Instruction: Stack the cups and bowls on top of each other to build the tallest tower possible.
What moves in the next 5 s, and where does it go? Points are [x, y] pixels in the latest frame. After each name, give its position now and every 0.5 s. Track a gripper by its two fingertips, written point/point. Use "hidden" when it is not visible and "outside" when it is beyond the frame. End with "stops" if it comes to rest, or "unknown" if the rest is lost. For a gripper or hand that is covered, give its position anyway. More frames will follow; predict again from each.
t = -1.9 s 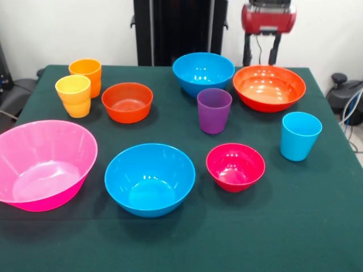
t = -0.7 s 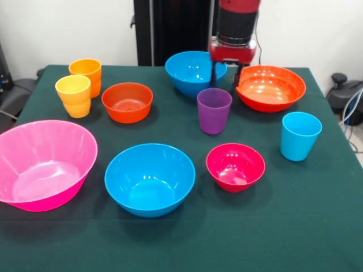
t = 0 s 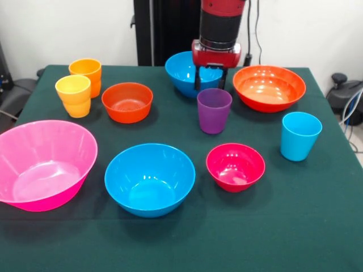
gripper: [220, 91]/[202, 90] [225, 93]/[207, 91] [231, 91]/[212, 90] [232, 82]/[213, 81] [231, 77]/[212, 75] [229, 75]/[210, 73] [224, 79]/[204, 77] [212, 78]/[192, 76] [208, 83]/[190, 80] [220, 89]/[202, 86] [223, 89]/[205, 87]

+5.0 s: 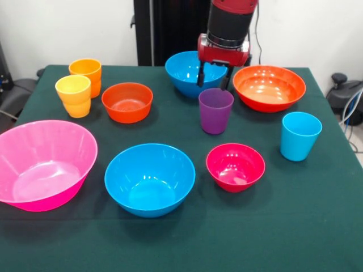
purple cup: [216, 110] [216, 110] [216, 110] [216, 110] [216, 110] [212, 107] [212, 105] [213, 105] [215, 113] [201, 100] [195, 60]
gripper: [223, 89]/[205, 87] [223, 89]/[205, 86] [221, 92]/[203, 89] [218, 95]/[199, 91] [212, 96]/[194, 93] [207, 99]/[190, 95] [210, 103]/[194, 98] [200, 111]/[196, 110] [199, 119]/[199, 119] [183, 101]/[183, 101] [177, 56]/[177, 56]

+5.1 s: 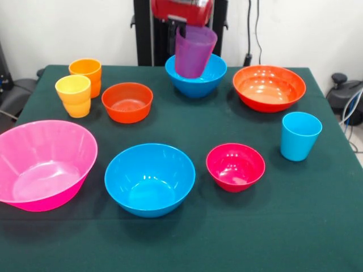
purple cup: [194, 51] [199, 32] [197, 26] [184, 33] [172, 47] [165, 40] [157, 35] [151, 39] [138, 50] [134, 58] [136, 63]
gripper: [177, 54]/[177, 54] [183, 35]/[183, 35] [180, 27]/[180, 27] [169, 36]/[169, 36] [159, 48]/[159, 48] [153, 40]/[153, 40] [145, 34]/[145, 34] [139, 37]/[139, 37] [125, 50]/[125, 50] [121, 57]/[121, 57] [124, 62]/[124, 62]

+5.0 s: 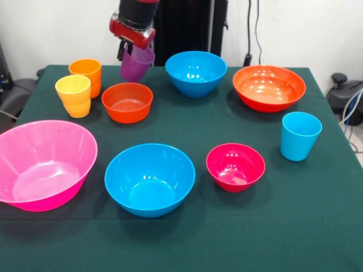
purple cup: [136, 63] [135, 74] [135, 75] [143, 50] [147, 6] [135, 16] [127, 46] [137, 60] [143, 71] [142, 86] [140, 94]
gripper: [124, 62]/[124, 62] [122, 74]/[122, 74] [121, 74]/[121, 74] [130, 48]/[130, 48] [134, 2]/[134, 2] [116, 18]/[116, 18] [112, 47]/[112, 47] [123, 59]/[123, 59] [129, 69]/[129, 69] [128, 84]/[128, 84] [127, 93]/[127, 93]

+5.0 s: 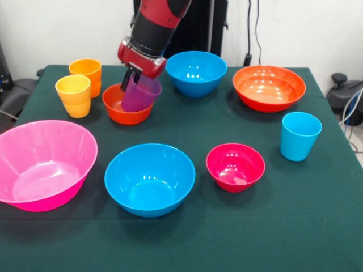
purple cup: [140, 94] [136, 97] [135, 99] [132, 102] [129, 102] [142, 104] [169, 91] [183, 82] [190, 90] [185, 95] [154, 99]
small orange bowl: [128, 104] [126, 105] [126, 105] [127, 106] [127, 106] [134, 109] [157, 111] [162, 110] [173, 99] [176, 99] [158, 110]
gripper: [127, 93]/[127, 93] [122, 97]/[122, 97] [121, 101]/[121, 101] [134, 111]/[118, 107] [130, 113]/[113, 110] [142, 114]/[125, 113] [177, 96]/[160, 98] [187, 81]/[169, 83] [197, 98]/[180, 100] [182, 100]/[165, 99] [145, 93]/[128, 89]

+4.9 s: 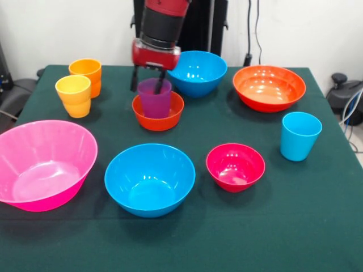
gripper: [157, 94]/[140, 92] [123, 86]/[105, 81] [132, 91]/[114, 85] [123, 70]/[105, 63] [103, 46]/[83, 38] [146, 40]/[125, 33] [194, 42]/[173, 36] [219, 63]/[199, 57] [216, 74]/[197, 68] [218, 78]/[199, 73] [221, 94]/[201, 87]

